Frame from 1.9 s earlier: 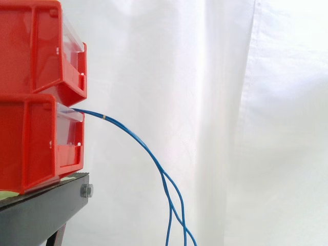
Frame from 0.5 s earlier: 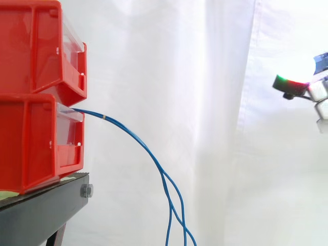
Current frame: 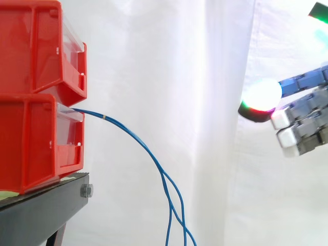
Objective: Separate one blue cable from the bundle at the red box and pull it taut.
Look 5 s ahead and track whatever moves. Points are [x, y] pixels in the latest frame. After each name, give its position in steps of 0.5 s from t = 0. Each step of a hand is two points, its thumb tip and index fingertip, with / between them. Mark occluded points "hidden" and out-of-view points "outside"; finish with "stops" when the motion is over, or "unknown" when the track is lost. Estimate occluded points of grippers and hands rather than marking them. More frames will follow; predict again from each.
blue cable: [152, 156] [152, 156] [152, 156] [152, 156] [152, 156] [152, 156] [152, 156] [152, 156] [152, 156] [159, 155] [164, 154]
blue cable with yellow tag: [151, 153] [151, 153] [151, 153] [151, 153] [151, 153] [151, 153] [151, 153] [151, 153] [151, 153] [156, 151] [160, 149]
blue cable: [148, 151] [148, 151] [148, 151] [148, 151] [148, 151] [148, 151] [148, 151] [148, 151] [148, 150] [153, 148] [158, 146]
five-fingered robot hand: [319, 37]/[256, 95] [281, 70]/[225, 120] [240, 86]/[188, 133] [226, 101]/[171, 149] [201, 123]/[142, 171] [180, 127]/[122, 172] [182, 124]/[120, 169] [182, 131]/[122, 165] [183, 128]/[123, 161] [183, 123]/[126, 153] [181, 119]/[129, 146]

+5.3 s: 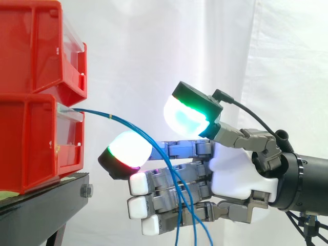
blue cable: [163, 155] [176, 148] [175, 149] [176, 148] [182, 145] [186, 144] [185, 143] [183, 143] [184, 144] stops
blue cable with yellow tag: [159, 149] [172, 142] [171, 143] [171, 143] [176, 139] [178, 137] [172, 137] [166, 138] [158, 150] [139, 162] [143, 161]
blue cable: [156, 146] [169, 140] [167, 141] [167, 140] [173, 136] [175, 135] [171, 135] [166, 136] [174, 135] [177, 133] [176, 133]
five-fingered robot hand: [179, 121]/[129, 147] [178, 112]/[135, 137] [174, 112]/[132, 138] [167, 112]/[129, 135] [163, 108]/[127, 129] [165, 108]/[130, 127] [169, 116]/[134, 129] [172, 124]/[137, 130] [176, 121]/[140, 131] [170, 108]/[142, 130] [167, 106]/[142, 129]

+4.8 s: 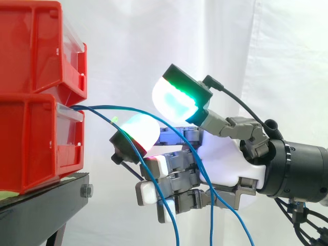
blue cable: [188, 143] [185, 143] [184, 143] [186, 143] [186, 143] [183, 144] [180, 145] [185, 142] [182, 143] stops
blue cable: [177, 133] [175, 133] [172, 137] [167, 144] [155, 151] [144, 157] [145, 156] [146, 156] [145, 157] [143, 158] [141, 160]
five-fingered robot hand: [168, 104]/[142, 129] [167, 109]/[141, 129] [170, 117]/[140, 129] [177, 127]/[139, 129] [171, 110]/[137, 128] [163, 94]/[135, 128] [161, 105]/[135, 125] [162, 95]/[136, 125] [163, 100]/[139, 125] [164, 105]/[142, 126] [172, 114]/[153, 132]

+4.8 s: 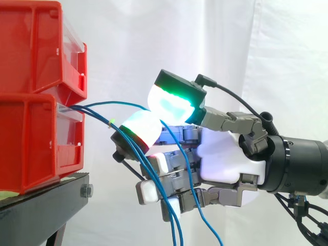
blue cable: [178, 145] [183, 143] [187, 142] [192, 136] [205, 129] [210, 127] [206, 127] [206, 128] [200, 130] [196, 132] [191, 134]
blue cable: [142, 159] [140, 162] [138, 166] [135, 167] stops
five-fingered robot hand: [164, 109]/[144, 126] [185, 122]/[166, 140] [206, 136]/[188, 155] [207, 126]/[191, 152] [193, 107]/[180, 131] [192, 101]/[177, 123] [200, 99]/[178, 128] [199, 107]/[178, 130] [195, 110]/[176, 131] [196, 117]/[176, 136] [198, 123]/[176, 141]

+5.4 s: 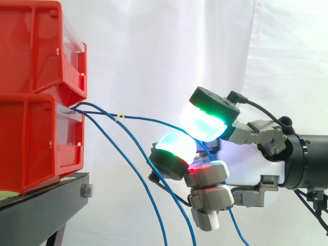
blue cable: [191, 135] [193, 136] [196, 136] [200, 137] [199, 141] [194, 150] [194, 154] [206, 132] [206, 137] stops
blue cable with yellow tag: [149, 160] [149, 160] [148, 160] [148, 160] [149, 160] [148, 161] [145, 161] [147, 159] [142, 160] stops
five-fingered robot hand: [198, 126]/[178, 143] [195, 124]/[177, 142] [194, 121]/[177, 141] [195, 121]/[179, 141] [198, 127]/[182, 147] [204, 141]/[188, 161] [221, 149]/[205, 169] [262, 129]/[246, 150] [266, 135]/[251, 156] [268, 137]/[253, 158] [268, 137]/[253, 158]

